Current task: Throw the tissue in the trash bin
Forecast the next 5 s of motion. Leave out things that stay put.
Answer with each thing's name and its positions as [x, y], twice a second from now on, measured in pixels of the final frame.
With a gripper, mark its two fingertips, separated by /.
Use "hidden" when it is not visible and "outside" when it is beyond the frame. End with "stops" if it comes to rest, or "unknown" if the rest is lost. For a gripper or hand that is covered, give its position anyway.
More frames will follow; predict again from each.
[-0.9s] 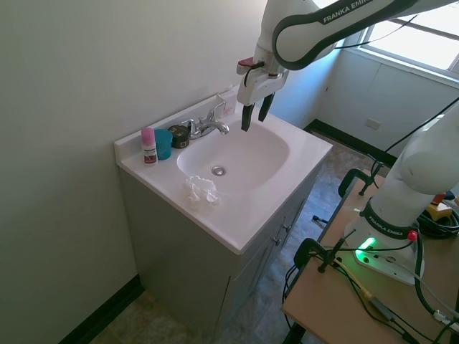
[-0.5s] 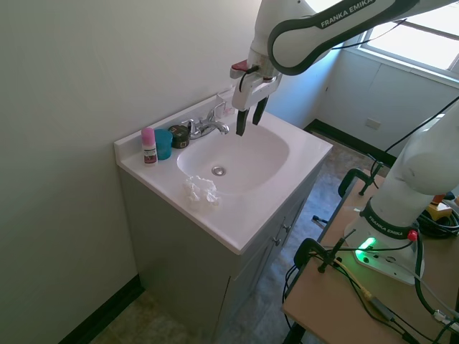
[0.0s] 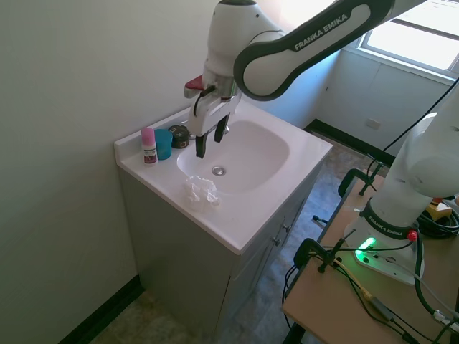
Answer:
crumpled white tissue: [202, 191] [202, 191] [205, 191] [207, 192] [205, 189] [204, 183] [201, 124] [262, 36] [305, 52] [285, 93] hidden
black two-finger gripper: [200, 157]/[217, 142] [188, 191]/[205, 172] [192, 198]/[207, 179] [196, 199]/[209, 183] [198, 193]/[206, 182] [201, 187]/[203, 183] [193, 126]/[196, 124] [257, 38]/[259, 38] [303, 50]/[306, 51] [283, 91]/[286, 92] [278, 94]/[285, 96]

